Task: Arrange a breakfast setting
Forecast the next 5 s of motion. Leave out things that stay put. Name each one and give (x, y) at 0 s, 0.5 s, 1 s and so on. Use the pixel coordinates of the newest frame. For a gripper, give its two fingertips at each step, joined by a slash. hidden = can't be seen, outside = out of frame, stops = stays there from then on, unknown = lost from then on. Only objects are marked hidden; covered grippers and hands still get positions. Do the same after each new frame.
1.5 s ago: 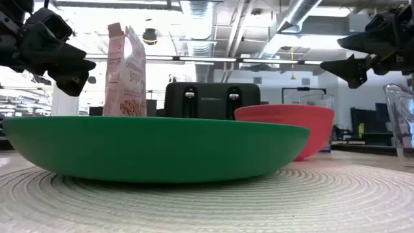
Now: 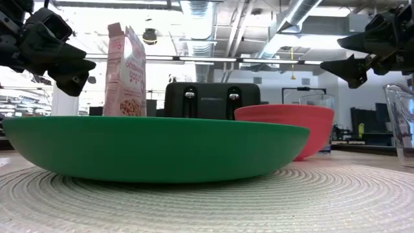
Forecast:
pink cereal box: (125, 93) (125, 93) (125, 93) (125, 93) (125, 93) (125, 93) (125, 93) (128, 93) (132, 94) (134, 94) (136, 95)
robot's left gripper: (96, 65)/(88, 56) (101, 66)/(96, 58) (107, 71)/(106, 64) (100, 85)/(105, 74) (91, 100)/(106, 83) (91, 109)/(110, 95) (100, 116)/(122, 104) (108, 124)/(132, 115) (114, 129)/(139, 122) (127, 128)/(144, 121) (135, 123)/(144, 121)

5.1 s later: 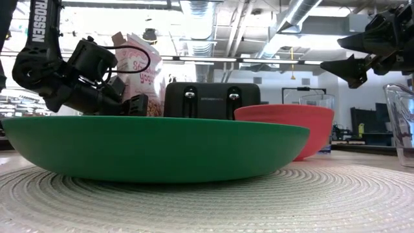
pink cereal box: (136, 95) (134, 90) (132, 87) (130, 88) (128, 90) (133, 100) (151, 93) (147, 85) (139, 78) (131, 71) (138, 40)
robot's left gripper: (135, 124)/(144, 121) (131, 115)/(139, 113) (112, 107)/(120, 105) (114, 107)/(123, 105) (120, 105)/(131, 102) (127, 116)/(142, 113) (142, 113)/(157, 110) (149, 114)/(159, 112) (144, 111)/(151, 110) (121, 88)/(127, 87) (110, 49)/(114, 47)

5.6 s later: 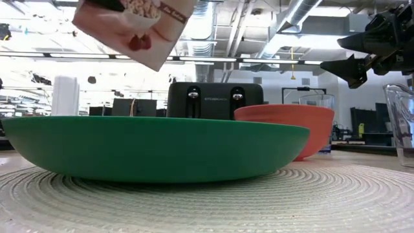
pink cereal box: (146, 3) (162, 13) (178, 24) (191, 33) (193, 37) (195, 41) (198, 40) (202, 37) (208, 38) stops
black toaster: (215, 118) (215, 118) (215, 118) (216, 118) (220, 118) (224, 118) stops
robot's left gripper: (123, 15)/(122, 11) (141, 8)/(138, 4) (144, 30)/(140, 29) (149, 45)/(143, 47) (151, 46)/(143, 51) (157, 38)/(150, 45) (156, 37)/(148, 44) (162, 31)/(155, 38) (167, 30)/(160, 38) (168, 28)/(161, 36) (169, 27)/(162, 34)

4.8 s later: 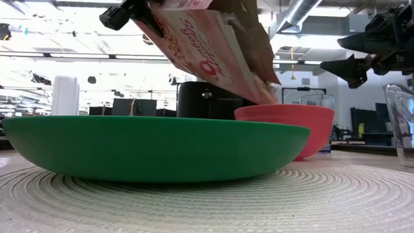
pink cereal box: (208, 39) (208, 39) (208, 39) (209, 38) (212, 37) (210, 35) (204, 33) (194, 34) (186, 34) (178, 24) (162, 8)
robot's left gripper: (168, 27)/(161, 35) (169, 26)/(162, 34) (169, 25)/(162, 32) (170, 23)/(162, 31) (172, 20)/(164, 28) (172, 21)/(165, 29) (166, 21)/(159, 30) (156, 26)/(149, 34) (146, 33)/(140, 40) (141, 32)/(137, 38) (131, 13)/(133, 16)

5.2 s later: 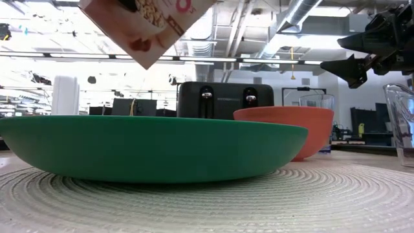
pink cereal box: (155, 1) (138, 10) (128, 41) (118, 68) (113, 86) (113, 90) stops
robot's left gripper: (128, 9)/(132, 11) (124, 22)/(132, 23) (119, 59)/(128, 60) (107, 93)/(116, 93) (100, 113)/(113, 112) (96, 121)/(119, 119) (85, 114)/(104, 106) (83, 80)/(79, 49) outside outside outside

